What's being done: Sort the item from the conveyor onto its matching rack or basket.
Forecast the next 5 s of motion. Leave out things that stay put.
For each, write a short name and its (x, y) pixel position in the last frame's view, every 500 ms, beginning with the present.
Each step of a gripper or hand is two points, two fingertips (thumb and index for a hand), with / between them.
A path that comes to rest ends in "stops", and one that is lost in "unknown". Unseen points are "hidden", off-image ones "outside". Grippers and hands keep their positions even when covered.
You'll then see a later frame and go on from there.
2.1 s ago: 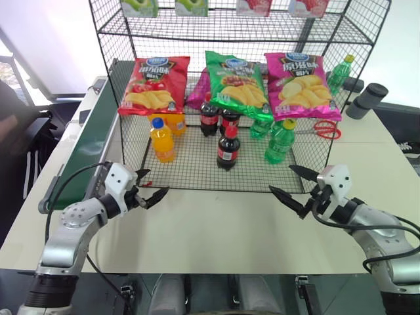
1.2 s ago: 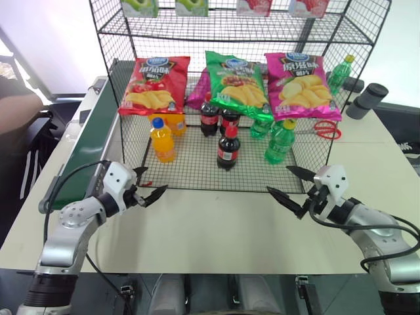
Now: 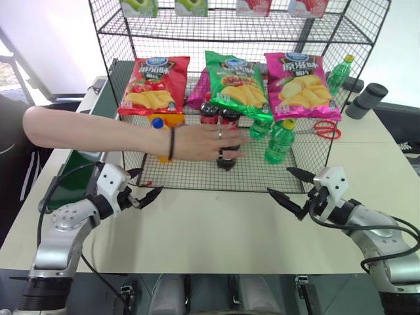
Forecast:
cola bottle with red cap: (228, 148) (216, 160) (145, 111) (71, 36) (112, 47) (111, 57) (105, 67) (99, 78) (91, 92) (83, 108) (73, 127)
left gripper: (144, 169)/(163, 186) (145, 170)/(164, 187) (142, 170)/(162, 187) (138, 171)/(159, 188) (133, 171)/(155, 186) (120, 165)/(143, 178) (66, 156)/(96, 157) (53, 162)/(84, 159) (56, 159)/(88, 158) (54, 156)/(87, 155) (52, 154)/(86, 153)
right gripper: (286, 168)/(266, 188) (299, 171)/(278, 190) (302, 171)/(281, 190) (296, 168)/(276, 187) (292, 167)/(273, 186) (288, 166)/(269, 186) (280, 164)/(261, 185) (268, 164)/(251, 186) (265, 167)/(247, 189) (261, 167)/(244, 189) (257, 167)/(240, 190)
person's hand: (222, 156)/(246, 154) (203, 154)/(220, 150) (124, 94)/(137, 89) (48, 12)/(62, 8) (89, 25)/(104, 20) (59, 15)/(83, 9) outside outside outside outside outside

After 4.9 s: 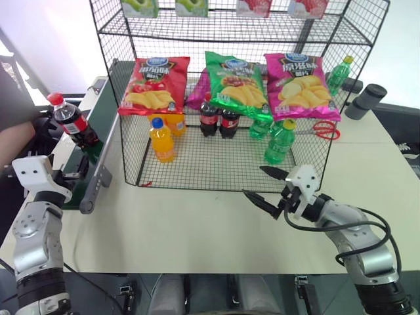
cola bottle with red cap: (75, 123) (64, 142) (54, 159) (100, 136) (203, 164) (220, 171) (220, 171) (224, 154) (225, 149) (225, 145) (226, 145)
left gripper: (53, 154)/(86, 154) (49, 156)/(82, 154) (45, 159)/(77, 156) (92, 139)/(126, 148) (196, 161)/(217, 185) (211, 165)/(226, 194) (211, 159)/(228, 195) (180, 159)/(198, 184) (170, 158)/(189, 180) (175, 159)/(192, 181) (175, 160)/(193, 182)
right gripper: (259, 167)/(241, 190) (250, 171)/(234, 196) (241, 177)/(226, 202) (238, 170)/(223, 196) (228, 159)/(214, 185) (225, 159)/(210, 184) (224, 161)/(213, 180) (231, 146)/(215, 160) (233, 142)/(215, 153) (243, 146)/(223, 158) (279, 162)/(257, 181)

